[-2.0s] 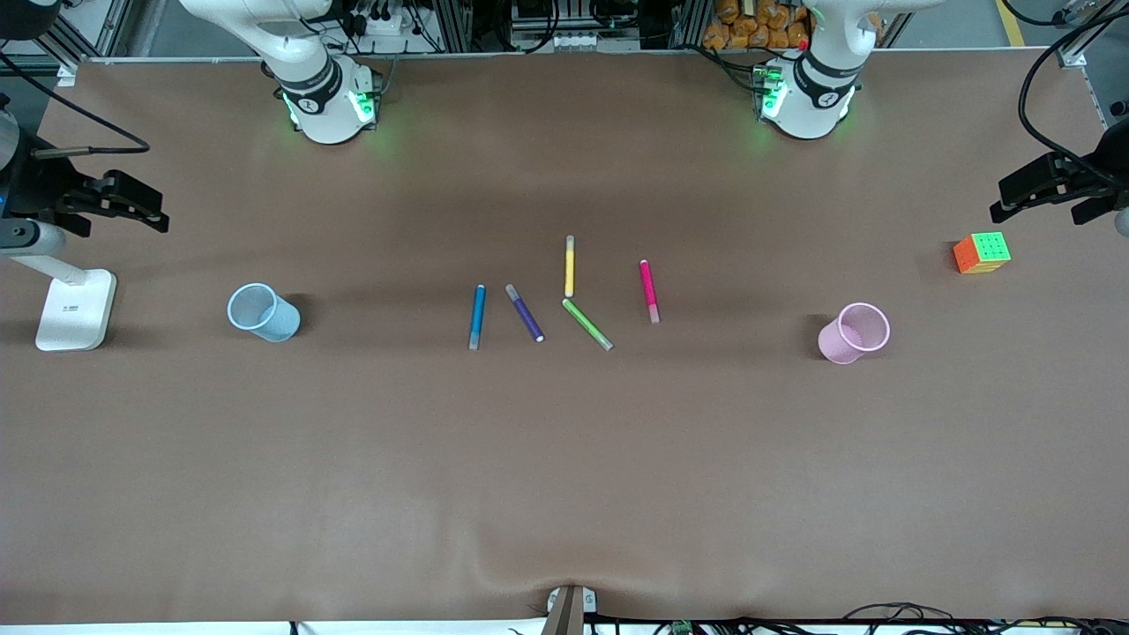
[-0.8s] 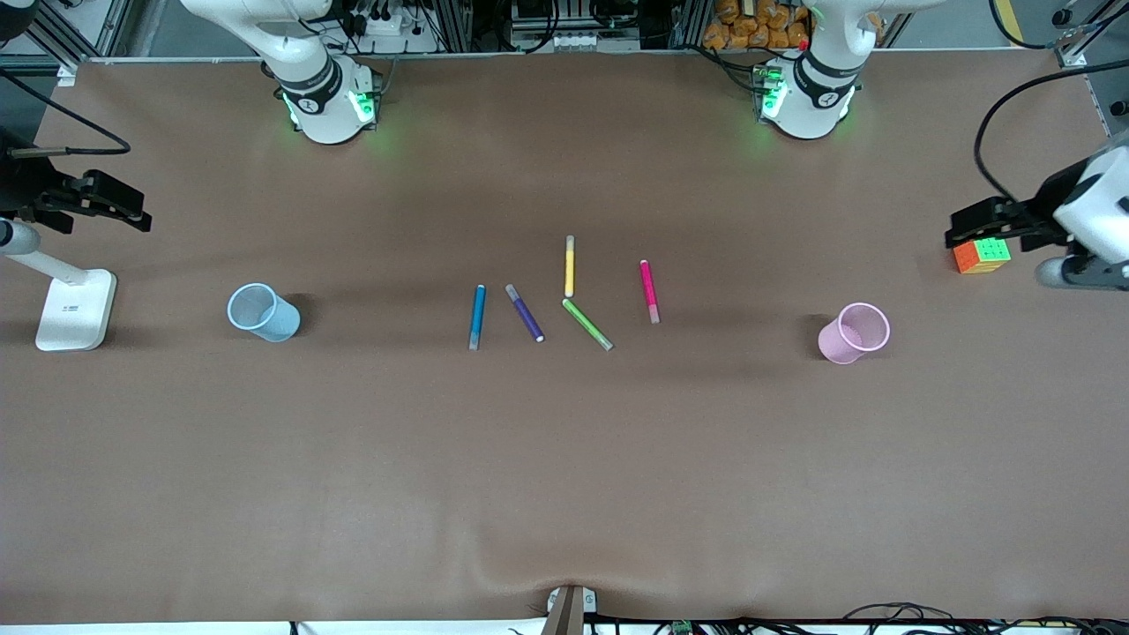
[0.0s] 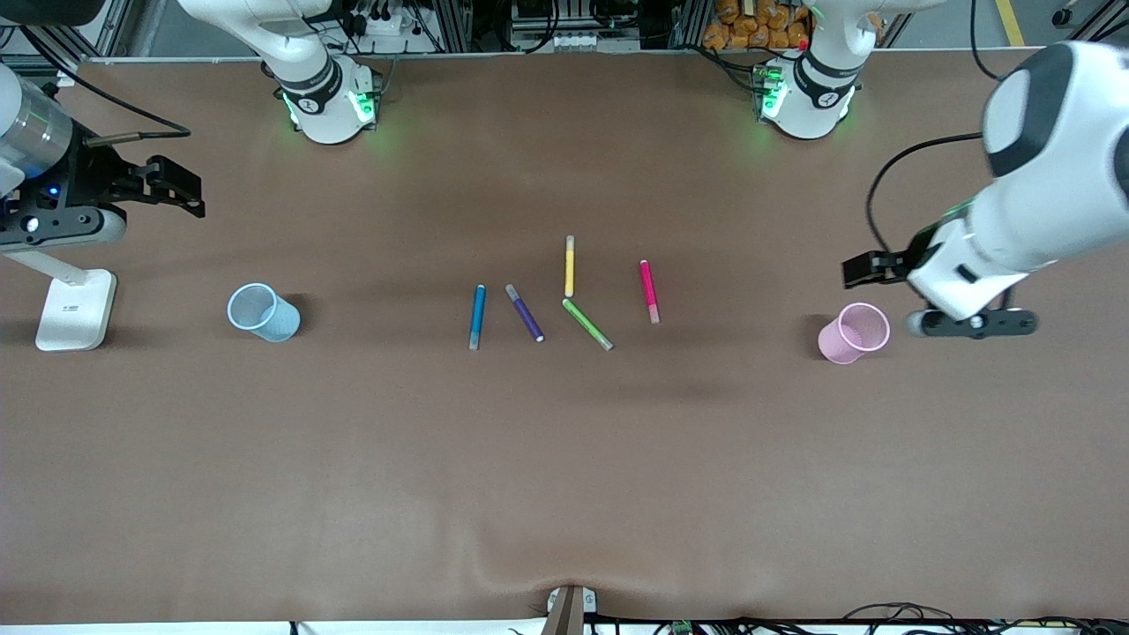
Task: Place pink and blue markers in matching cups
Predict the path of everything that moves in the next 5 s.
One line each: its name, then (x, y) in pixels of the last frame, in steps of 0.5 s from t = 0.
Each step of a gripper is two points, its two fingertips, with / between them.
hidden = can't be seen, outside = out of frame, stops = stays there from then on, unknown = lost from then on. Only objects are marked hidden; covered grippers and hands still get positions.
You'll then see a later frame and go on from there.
pink marker: (649, 291) (649, 291) (649, 291) (649, 291) (649, 291) (649, 291) (649, 291) (649, 293) (664, 305) (708, 324) (764, 336)
robot's left gripper: (851, 285)/(914, 283) (787, 302)/(845, 300) (719, 312)/(773, 306) (666, 316)/(714, 312) (648, 320)/(694, 313) (632, 319)/(670, 311) (642, 316)/(669, 311) (652, 316)/(660, 314) (662, 328)/(670, 326) (720, 353)/(729, 351) (766, 364)/(776, 362)
robot's right gripper: (129, 220)/(201, 211) (87, 223)/(160, 219) (46, 237)/(118, 239) (54, 242)/(126, 243) (119, 268)/(190, 261) (230, 324)/(294, 309) (299, 351)/(356, 334) (318, 357)/(373, 340) (324, 357)/(378, 340) (332, 357)/(386, 340) (393, 364)/(445, 354)

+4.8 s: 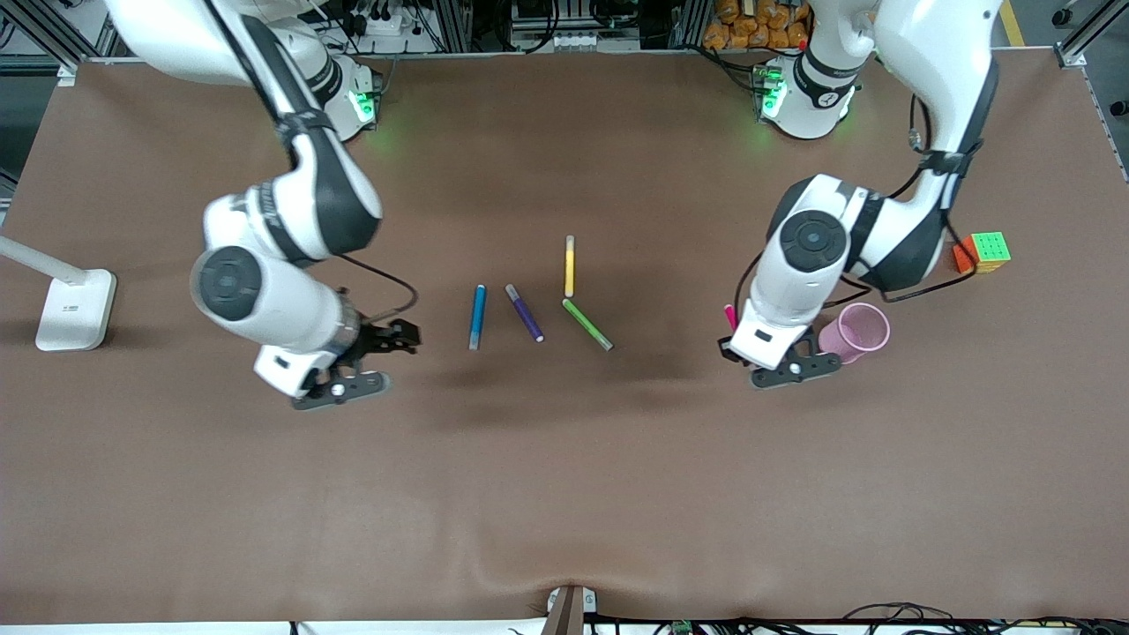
pink marker: (741, 335) (799, 337) (844, 339) (868, 344) (867, 346) (866, 347) (862, 343) (858, 339) stops
blue marker: (476, 316) (476, 316) (476, 316) (476, 316) hidden hidden (393, 363) (366, 356) (315, 344) (264, 331) (241, 321)
robot's left gripper: (750, 362)/(759, 360) (806, 366)/(816, 364) (849, 369)/(860, 367) (876, 366)/(887, 365) (886, 366)/(897, 366) (876, 367)/(886, 367) (867, 366)/(878, 366) (854, 367)/(897, 367) (867, 378)/(925, 377) (865, 385)/(929, 382) (852, 379)/(918, 376)
robot's right gripper: (359, 362)/(412, 348) (431, 370)/(481, 363) (430, 364)/(476, 354) (447, 342)/(491, 333) (455, 335)/(494, 327) (471, 334)/(479, 332) (432, 356)/(441, 353) (354, 384)/(361, 377) (299, 364)/(305, 354) (278, 344)/(281, 333) (251, 325)/(253, 315)

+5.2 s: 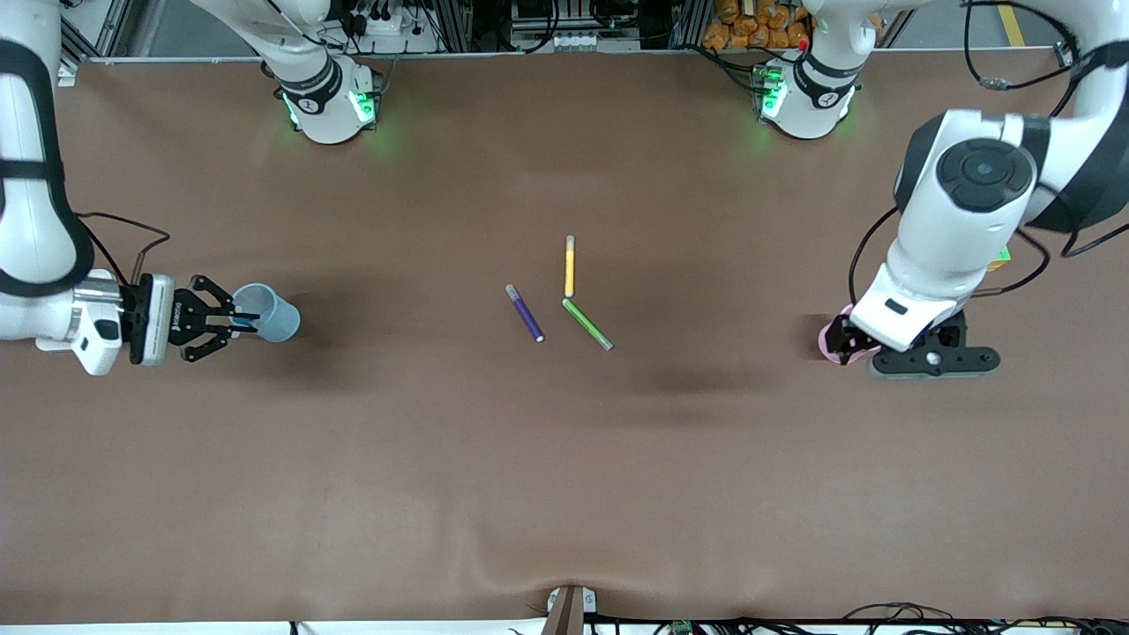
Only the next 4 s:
robot's left gripper: (849, 359)/(917, 356) (897, 320)/(971, 318) (935, 241)/(1013, 240) (976, 224)/(1058, 233) (979, 213)/(1061, 223) (987, 214)/(1068, 222) stops
robot's right gripper: (256, 327)/(257, 318) (265, 316)/(266, 307) (259, 322)/(260, 296) (230, 336)/(239, 286) (185, 337)/(213, 290) (137, 308)/(192, 277) (87, 248)/(155, 240) (69, 221)/(136, 223) (60, 225)/(128, 225)

